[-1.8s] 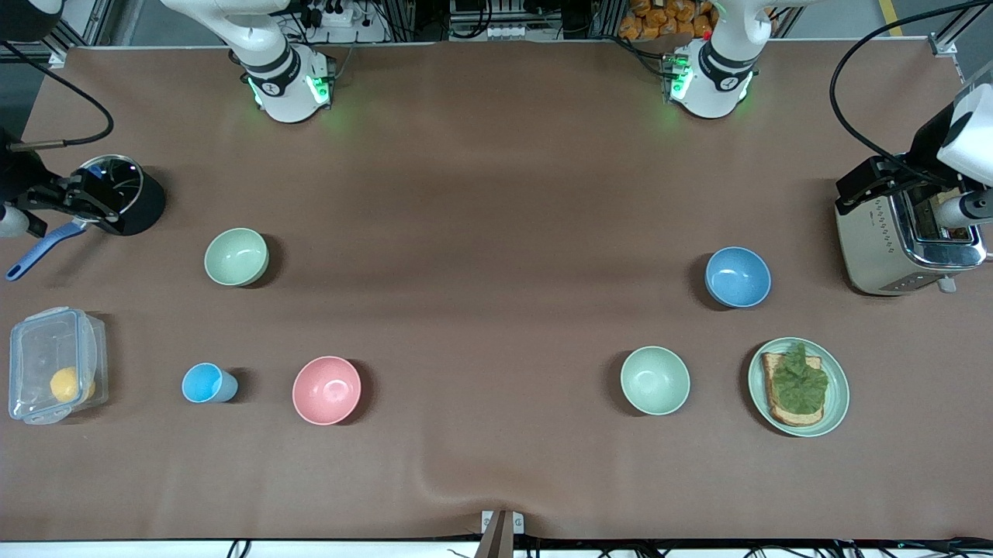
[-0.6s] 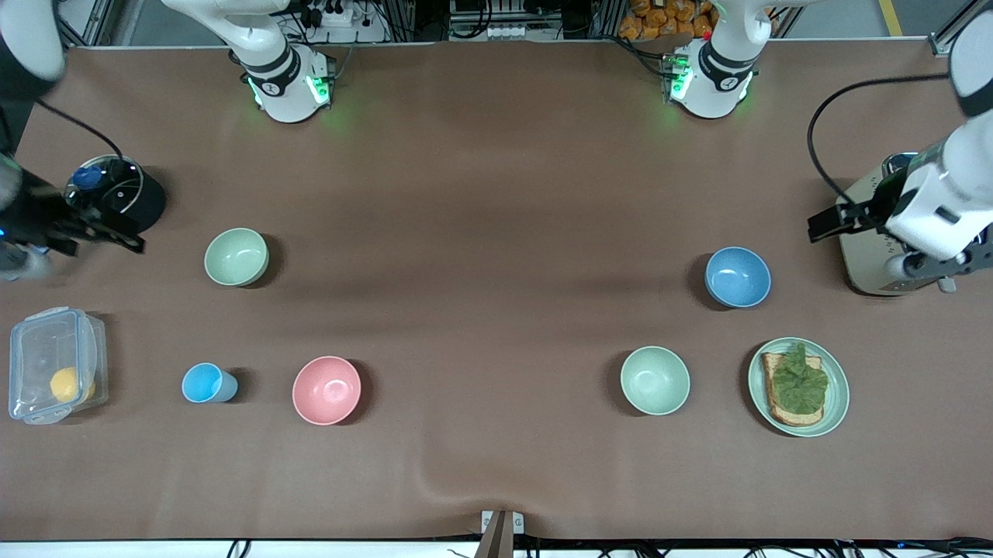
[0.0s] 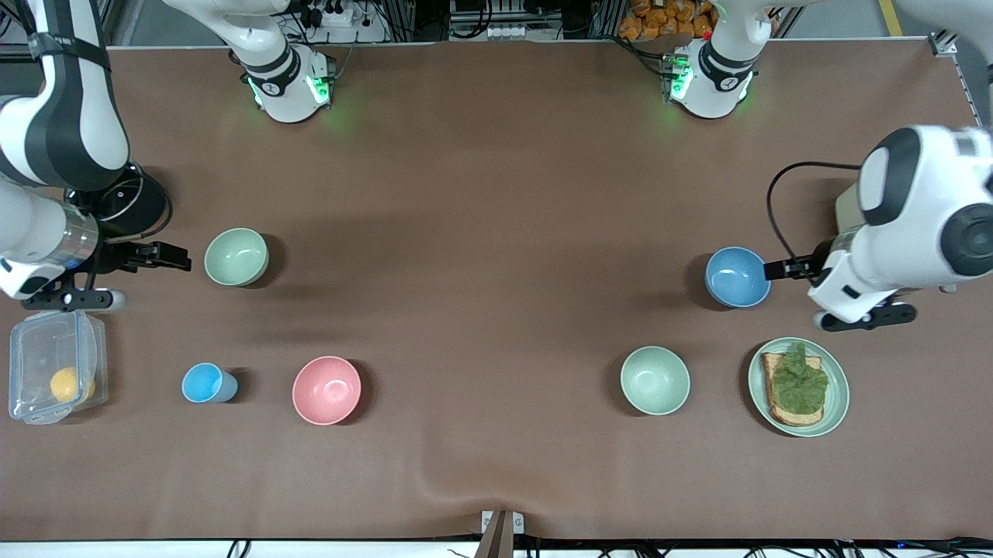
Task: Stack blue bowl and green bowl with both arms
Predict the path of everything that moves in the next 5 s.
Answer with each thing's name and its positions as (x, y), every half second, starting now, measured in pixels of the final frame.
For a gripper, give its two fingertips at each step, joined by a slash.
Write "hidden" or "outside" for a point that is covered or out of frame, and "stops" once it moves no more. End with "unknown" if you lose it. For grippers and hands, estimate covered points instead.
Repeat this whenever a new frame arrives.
green bowl: (236, 257) (236, 257) (236, 257) (237, 257) (245, 256) (273, 257) (325, 258) (390, 256) (452, 251) (499, 253) (513, 253)
blue bowl: (737, 277) (737, 277) (737, 277) (737, 277) (737, 277) (737, 278) (741, 285) (747, 295) (741, 300) (723, 299) (713, 303)
robot's left gripper: (772, 273)/(824, 266) (761, 279)/(807, 272) (753, 277)/(796, 270) (753, 275)/(793, 269) (753, 276)/(775, 272) (762, 277)/(765, 276) (767, 282)/(770, 282) (777, 292)/(780, 292) (773, 299)/(775, 298) (754, 297)/(757, 297) (746, 305)/(749, 304)
robot's right gripper: (137, 267)/(187, 266) (152, 260)/(194, 253) (185, 258)/(215, 252) (202, 265)/(219, 262) (215, 262)/(217, 262) (247, 259)/(249, 259) (302, 250)/(304, 251) (368, 246)/(369, 247) (431, 239)/(433, 240) (480, 238)/(481, 239) (500, 242)/(501, 244)

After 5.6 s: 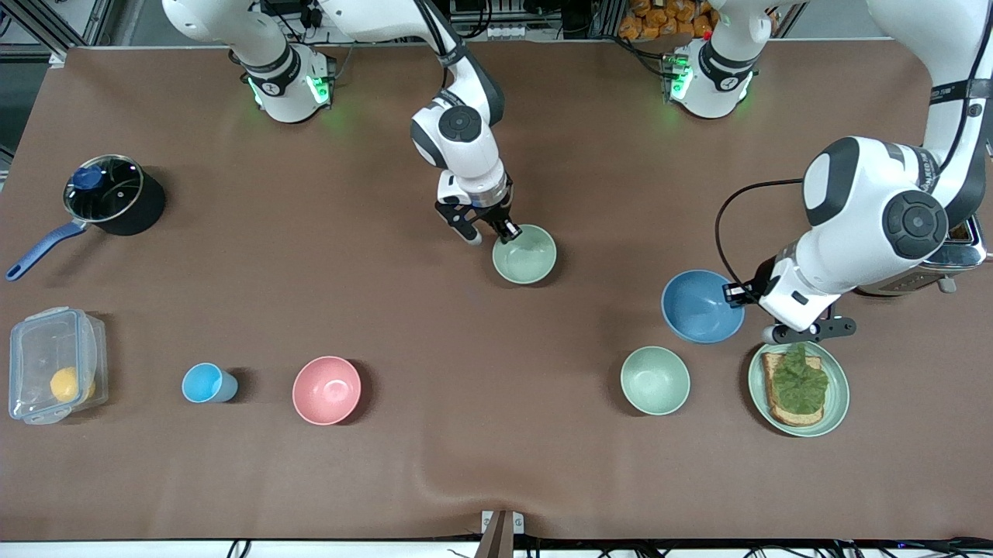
blue bowl: (703, 307) (693, 306) (683, 304) (655, 296) (625, 286) (599, 277) (582, 269) (565, 260) (558, 257) stops
robot's left gripper: (733, 303)/(735, 303) (721, 302)/(724, 302) (713, 299)/(715, 299) (687, 289)/(690, 289) (656, 279)/(659, 278) (628, 267)/(631, 266) (607, 255)/(610, 254) (589, 248)/(592, 247) stops
robot's right gripper: (505, 240)/(507, 241) (504, 236)/(516, 247) (494, 233)/(517, 258) (484, 246)/(498, 279) (481, 250)/(486, 287) (475, 251)/(477, 288) (481, 246)/(483, 283) stops

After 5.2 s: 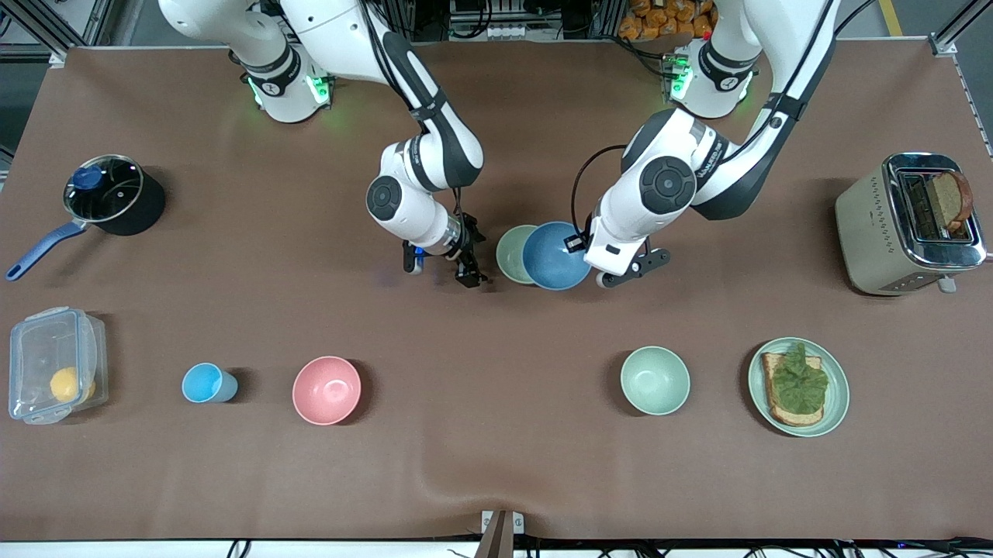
blue bowl: (557, 256) (529, 250) stops
robot's left gripper: (583, 244)/(586, 243) (553, 241)/(555, 240) (550, 240)/(552, 239) (549, 239)/(552, 238) (549, 238)/(551, 237) (547, 237)/(550, 236) (546, 238)/(549, 237) (547, 240)/(549, 239) (548, 240)/(550, 239) (537, 250)/(563, 238) (567, 266)/(604, 248)

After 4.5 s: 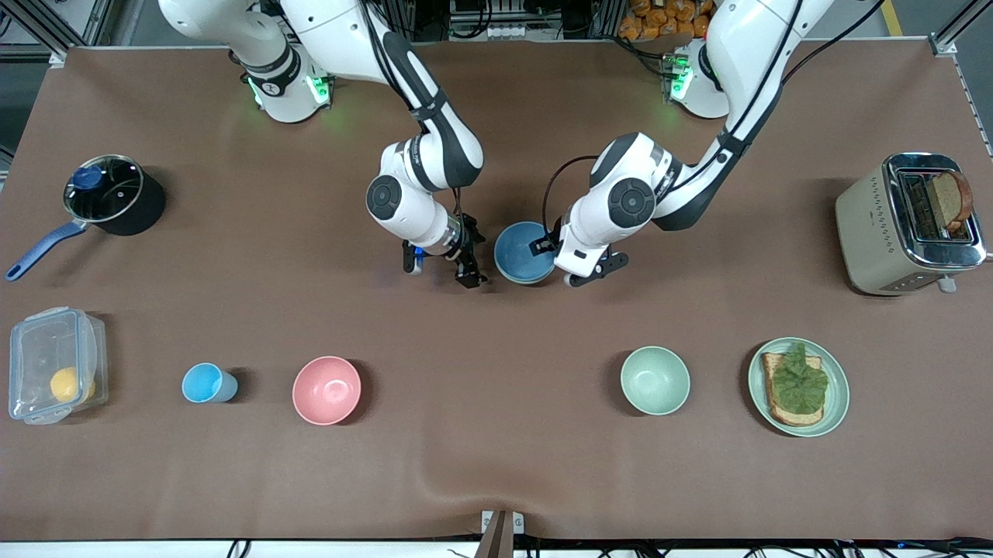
robot's left gripper: (538, 249)/(562, 238) (564, 266)/(601, 248) (647, 272)/(689, 248) (721, 266)/(771, 245) (786, 242)/(845, 228) (821, 223)/(886, 216) (821, 218)/(887, 211) (825, 208)/(892, 200) (823, 199)/(889, 192) (818, 190)/(884, 184) (816, 183)/(882, 177)
robot's right gripper: (482, 242)/(483, 279) (481, 243)/(483, 279) (466, 240)/(471, 277) (420, 226)/(429, 266) (378, 214)/(393, 256) (292, 212)/(317, 252) (202, 223)/(231, 258) (168, 236)/(206, 261) (129, 239)/(174, 259) (106, 244)/(152, 263) (105, 239)/(154, 256)

